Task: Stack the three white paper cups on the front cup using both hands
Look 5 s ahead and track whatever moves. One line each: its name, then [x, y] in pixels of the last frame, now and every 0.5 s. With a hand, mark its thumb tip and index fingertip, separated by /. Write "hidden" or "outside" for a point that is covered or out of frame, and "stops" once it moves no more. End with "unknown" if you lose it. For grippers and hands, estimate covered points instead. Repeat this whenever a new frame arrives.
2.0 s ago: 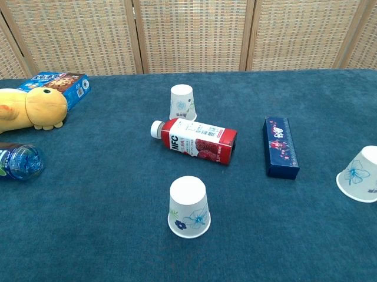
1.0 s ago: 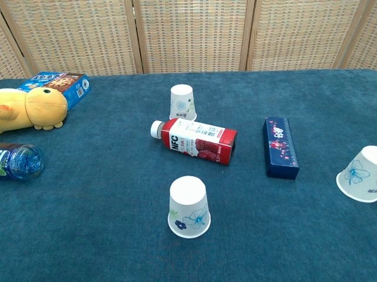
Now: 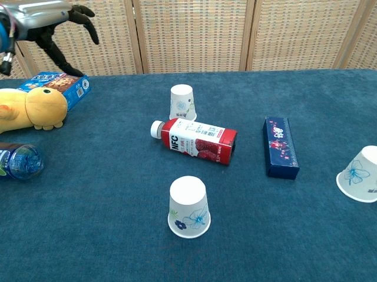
white paper cup with flower print: [183, 104] [183, 104] [183, 104] [183, 104] [182, 105] [182, 101] [189, 85] [157, 78] [146, 130] [178, 159] [186, 173]
left robot hand: [82, 75]/[97, 43] [130, 80]/[142, 53] [161, 90]/[174, 63] [176, 101]/[189, 77] [178, 108]/[189, 88] [179, 104]/[188, 84] [183, 88]/[194, 66] [144, 81]/[164, 55] [128, 133]/[157, 106] [161, 163]/[190, 135] [169, 177]/[201, 150]

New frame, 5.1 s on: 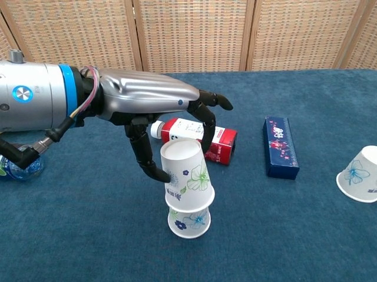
white paper cup with flower print: [187, 176] [189, 204] stops
white paper cup with flower print: [362, 175] [362, 175] [362, 175] [362, 175] [362, 175] [362, 175] [363, 175] [356, 159] [312, 140] [257, 137] [229, 143]
left robot hand: [170, 180]/[203, 153] [156, 165]/[203, 123] [37, 135]/[72, 75] outside outside outside outside outside outside outside outside
right robot hand: outside outside outside outside [376, 173]/[372, 113] [376, 179]/[363, 129] [376, 184]/[366, 148] [373, 169]/[361, 138] [330, 149]/[316, 117] [272, 146]/[258, 112] [246, 152]/[230, 116]

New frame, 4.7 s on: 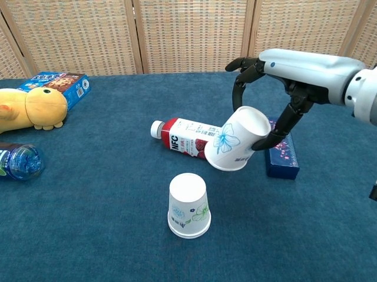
white paper cup with flower print: [237, 139] [224, 146] [217, 157] [213, 167] [205, 169] [200, 174] [196, 171] [194, 167] [194, 167] [191, 172] [189, 177]
right robot hand: [252, 147]/[238, 113] [241, 156]/[225, 118] [235, 168]/[218, 129] [230, 178]/[213, 138] [223, 181]/[205, 139] [218, 182]/[195, 136] [223, 177]/[199, 130] [226, 162]/[207, 130] [222, 151]/[206, 131] [213, 161]/[196, 140] [203, 173]/[184, 150]

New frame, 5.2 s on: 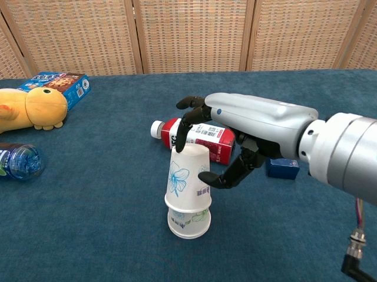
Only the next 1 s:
white paper cup with flower print: [188, 178] [188, 195] [188, 202]
right robot hand: [199, 176]/[178, 152] [206, 181]/[186, 155] [247, 168]/[219, 115]

